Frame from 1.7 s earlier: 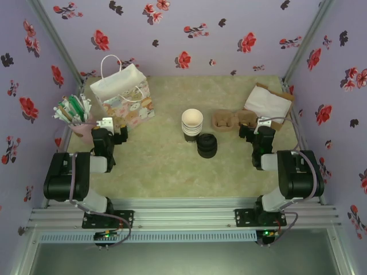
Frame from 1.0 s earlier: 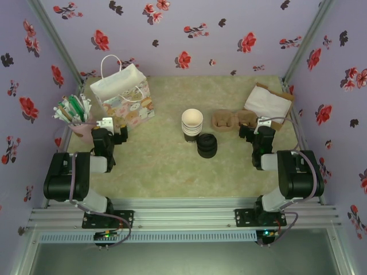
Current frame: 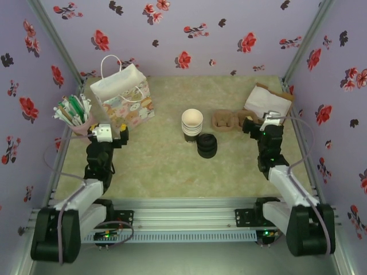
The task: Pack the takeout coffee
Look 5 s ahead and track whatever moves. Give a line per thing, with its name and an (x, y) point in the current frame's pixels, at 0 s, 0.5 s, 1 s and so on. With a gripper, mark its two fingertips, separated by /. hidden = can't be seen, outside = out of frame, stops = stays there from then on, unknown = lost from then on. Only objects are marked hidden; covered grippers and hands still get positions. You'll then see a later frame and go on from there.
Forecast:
robot's left gripper: (100, 124)/(122, 124) (108, 117)/(126, 113) (130, 132)/(143, 125) (158, 134)/(169, 128) (169, 129)/(177, 123) (174, 129)/(181, 124) (176, 128)/(182, 124) (177, 129)/(183, 125) (177, 129)/(183, 125) (178, 128)/(184, 124) (172, 120)/(179, 115)
robot's right gripper: (251, 118)/(272, 122) (258, 115)/(278, 126) (237, 118)/(251, 126) (211, 117)/(222, 119) (201, 115)/(209, 115) (200, 117)/(205, 117) (201, 118)/(203, 118) (201, 118)/(202, 118) (201, 116)/(201, 116) (201, 109)/(201, 109) (208, 100)/(209, 100)

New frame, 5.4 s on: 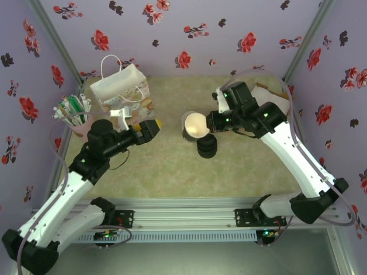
black paper cup with white interior: (197, 127) (185, 163) (184, 171) stops
robot's left gripper: (149, 125)/(161, 122) (144, 145)/(158, 139) (151, 147)/(165, 142) (154, 148)/(168, 143) (156, 151)/(171, 146) stops
robot's right gripper: (207, 123)/(208, 123) (194, 156)/(195, 155) (191, 164)/(195, 163) (195, 158)/(209, 154) (202, 143)/(218, 140) (200, 142)/(216, 138) (200, 142)/(215, 138) (200, 142)/(215, 138) (202, 142)/(216, 139) (203, 142)/(219, 138) (201, 146)/(218, 141)

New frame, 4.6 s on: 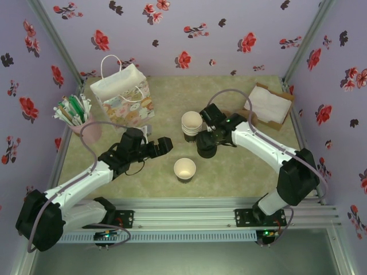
black plastic lid: (206, 140) (206, 141) (206, 141) (207, 142) (207, 142) (207, 141) (206, 139) (205, 140) (205, 139) (199, 148) (190, 163)
black plastic lid: (207, 143) (207, 143) (207, 143) (207, 143) (207, 143) (207, 143) (207, 143) (203, 150) (201, 152) (201, 152) hidden
robot's left gripper: (157, 149)/(172, 143) (157, 149)/(172, 144) (157, 149)/(172, 144) (158, 149)/(172, 144) (158, 149)/(172, 144) (158, 149)/(172, 144) (158, 149)/(172, 144) (160, 151)/(175, 146) (160, 150)/(175, 145) (152, 147)/(166, 142) (149, 151)/(164, 147)
robot's right gripper: (203, 142)/(219, 138) (201, 146)/(218, 141) (200, 143)/(217, 138) (199, 143)/(216, 138) (200, 143)/(215, 138) (200, 143)/(214, 138) (202, 141)/(217, 136) (202, 143)/(217, 140) (202, 141)/(217, 138) (194, 151)/(208, 146) (186, 166)/(200, 159)

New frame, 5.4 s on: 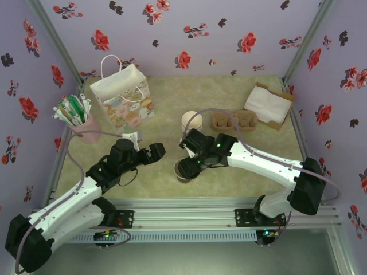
robot's left gripper: (149, 151)/(164, 147) (149, 152)/(164, 147) (149, 152)/(164, 147) (149, 152)/(164, 147) (149, 152)/(164, 148) (149, 153)/(164, 148) (150, 153)/(165, 148) (152, 155)/(166, 150) (168, 161)/(176, 160) (170, 167)/(176, 166) (172, 167)/(177, 166)
robot's right gripper: (184, 171)/(197, 164) (182, 170)/(195, 162) (180, 171)/(194, 163) (180, 172)/(193, 163) (179, 172)/(192, 164) (179, 173)/(192, 164) (180, 173)/(193, 164) (178, 167)/(195, 157) (201, 162)/(209, 160) (200, 166)/(201, 166) (196, 166)/(196, 166)

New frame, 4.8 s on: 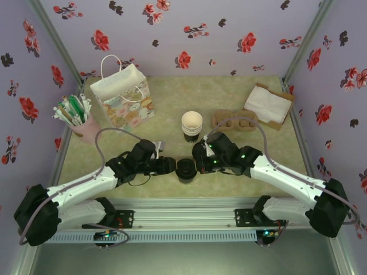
robot's left gripper: (171, 167)/(177, 165) (172, 167)/(178, 166) (172, 168)/(178, 167) (172, 168)/(178, 166) (170, 168)/(177, 167) (167, 168)/(175, 166) (168, 169)/(175, 167) (169, 169)/(176, 167) (170, 169)/(176, 167) (171, 169)/(177, 167) (163, 170)/(174, 167)

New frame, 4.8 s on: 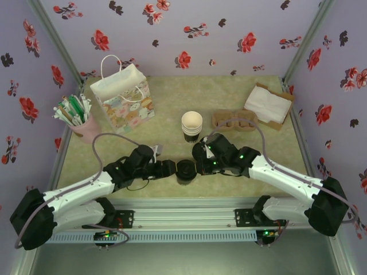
black paper cup with white interior: (186, 172) (183, 172) (179, 172) stops
black plastic lid: (186, 170) (183, 170) (179, 170) stops
patterned paper bag: (123, 99) (123, 99) (123, 99) (123, 99) (123, 99) (123, 99) (123, 105) (132, 117) (146, 125) (152, 124) (156, 123)
robot's left gripper: (168, 171)/(177, 168) (158, 163)/(174, 159) (134, 135)/(156, 135) (111, 99)/(135, 99) (113, 90)/(129, 90) (121, 93)/(132, 92) (128, 92)/(129, 92) (143, 100)/(143, 100) (149, 106)/(149, 105) (152, 107)/(160, 103) (142, 107)/(163, 95)
robot's right gripper: (197, 168)/(198, 168) (198, 161)/(206, 160) (196, 157)/(212, 154) (201, 159)/(220, 155) (203, 163)/(222, 160) (204, 164)/(223, 160) (204, 164)/(223, 161) (205, 165)/(225, 162) (206, 165)/(225, 162) (207, 165)/(226, 162) (210, 165)/(229, 162)

